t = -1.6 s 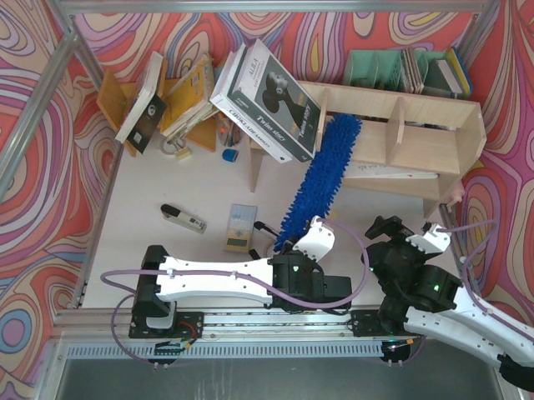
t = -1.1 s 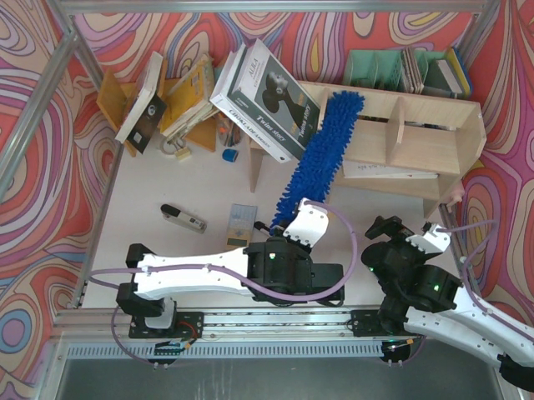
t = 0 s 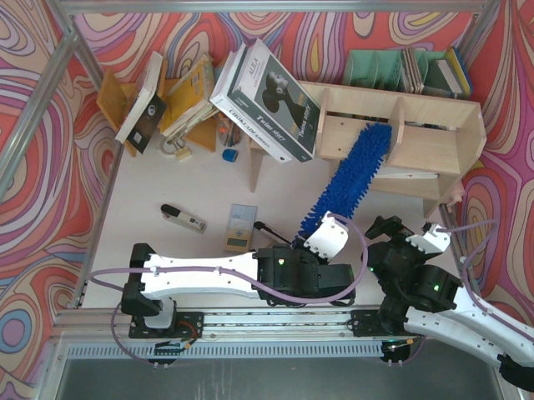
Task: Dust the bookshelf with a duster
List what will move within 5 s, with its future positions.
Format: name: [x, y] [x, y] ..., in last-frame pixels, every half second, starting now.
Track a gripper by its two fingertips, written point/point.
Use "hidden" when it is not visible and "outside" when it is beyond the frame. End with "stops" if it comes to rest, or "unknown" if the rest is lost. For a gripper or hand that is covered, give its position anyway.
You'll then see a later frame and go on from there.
robot's left gripper: [297, 256]/[305, 262] [275, 249]/[283, 254] [292, 251]/[300, 257] [295, 245]/[304, 251] [292, 247]/[300, 253] [295, 254]/[303, 260] [291, 256]/[299, 262] stops
robot's right gripper: [381, 218]/[407, 236] [381, 218]/[407, 236] [381, 218]/[407, 236] [381, 218]/[407, 236] [381, 218]/[407, 236] [381, 218]/[407, 236] [381, 218]/[407, 236] [381, 218]/[407, 236] [384, 206]/[411, 224] [426, 200]/[449, 221] [437, 205]/[459, 227]

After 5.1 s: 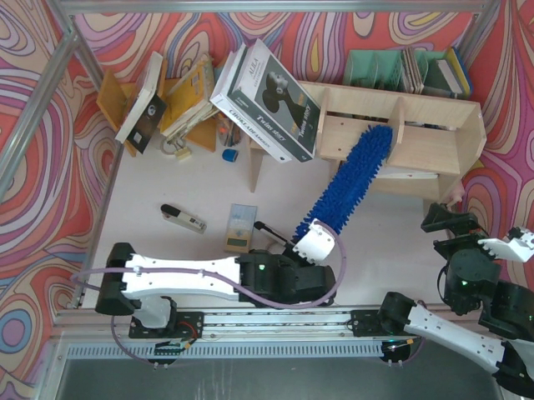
blue microfiber duster: [326, 212] [334, 197] [344, 184] [382, 203] [371, 207] [370, 210] [369, 213] [369, 209] [373, 206] [389, 211] [393, 210]
robot's left gripper: [291, 260]/[299, 266] [284, 239]/[293, 244] [299, 232]/[308, 238] [335, 248]/[343, 255] [328, 248]/[336, 255] [341, 255]/[348, 261] [330, 258]/[338, 264] [348, 262]/[355, 268] [333, 248]/[341, 254] [356, 253]/[363, 260] [360, 233]/[368, 239]

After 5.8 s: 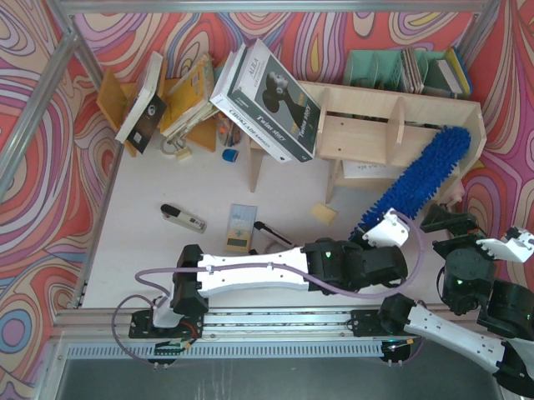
blue microfiber duster: [394, 206] [389, 214] [384, 218] [382, 207] [381, 197] [385, 189] [382, 197] [367, 222] [350, 242] [343, 234] [330, 217]
robot's left gripper: [355, 248]/[362, 254] [346, 254]/[354, 261] [343, 257]/[350, 264] [348, 232]/[356, 238] [346, 242]/[353, 248] [348, 229]/[356, 235] [343, 241]/[351, 247] [323, 259]/[330, 266] [301, 274]/[306, 281] [302, 265]/[307, 272] [302, 244]/[309, 249]
robot's right gripper: [436, 206]/[459, 228] [436, 206]/[459, 228] [436, 206]/[459, 228] [435, 206]/[458, 228] [434, 206]/[457, 228] [434, 206]/[457, 228] [434, 206]/[457, 228] [433, 203]/[455, 225] [429, 204]/[452, 226] [428, 208]/[451, 229] [420, 216]/[440, 238]

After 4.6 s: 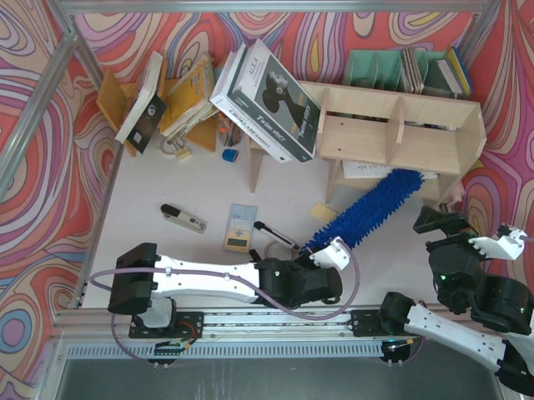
blue microfiber duster: [342, 231] [328, 214] [323, 206] [354, 204] [342, 199] [328, 195] [328, 194] [324, 196] [324, 207] [319, 214] [322, 206]
robot's left gripper: [302, 261]/[308, 268] [301, 242]/[308, 247] [295, 241]/[303, 245] [328, 237]/[335, 243] [319, 242]/[326, 248] [302, 234]/[309, 239] [308, 245]/[315, 249] [298, 228]/[306, 233] [297, 248]/[304, 253] stops
robot's right gripper: [427, 208]/[449, 230] [420, 217]/[441, 240] stops

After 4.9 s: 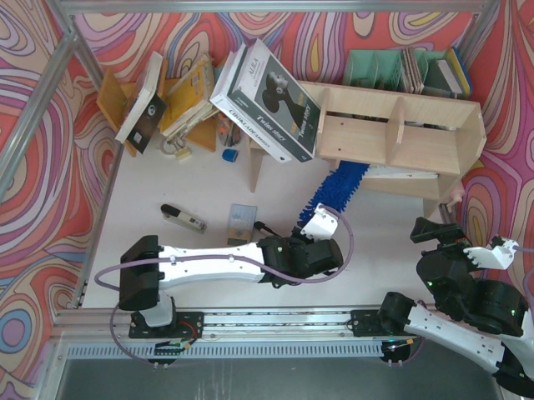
blue microfiber duster: [323, 202] [316, 227] [320, 217] [325, 211] [335, 218] [339, 212] [344, 212] [358, 208] [368, 219] [364, 225] [360, 219]
robot's left gripper: [297, 244]/[304, 248] [285, 266]/[292, 272] [289, 244]/[296, 249] [299, 254]/[305, 259] [302, 251]/[309, 257] [307, 243]/[313, 249] [317, 258]/[322, 266] [326, 227]/[332, 233] [331, 249]/[337, 256] [320, 260]/[325, 268] [323, 243]/[328, 250]

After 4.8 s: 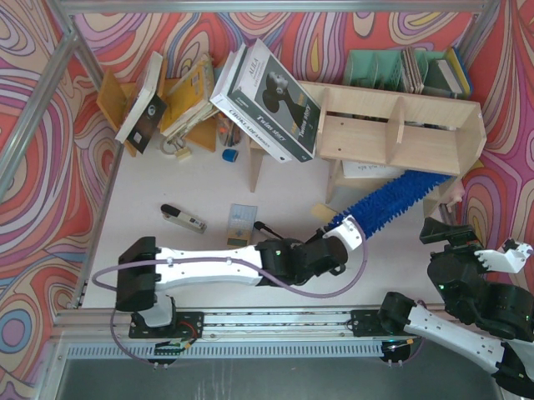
blue microfiber duster: [359, 217] [361, 221] [361, 223] [354, 218] [341, 213] [331, 216] [316, 215] [319, 216] [324, 223] [333, 228] [332, 220]
robot's left gripper: [321, 244]/[326, 251] [332, 242]/[338, 249] [326, 250]/[331, 257] [324, 242]/[331, 248] [329, 247]/[336, 253] [311, 244]/[318, 249] [296, 244]/[303, 248] [295, 244]/[303, 249] [297, 253]/[304, 257] [311, 263]/[317, 270] [296, 237]/[303, 242]

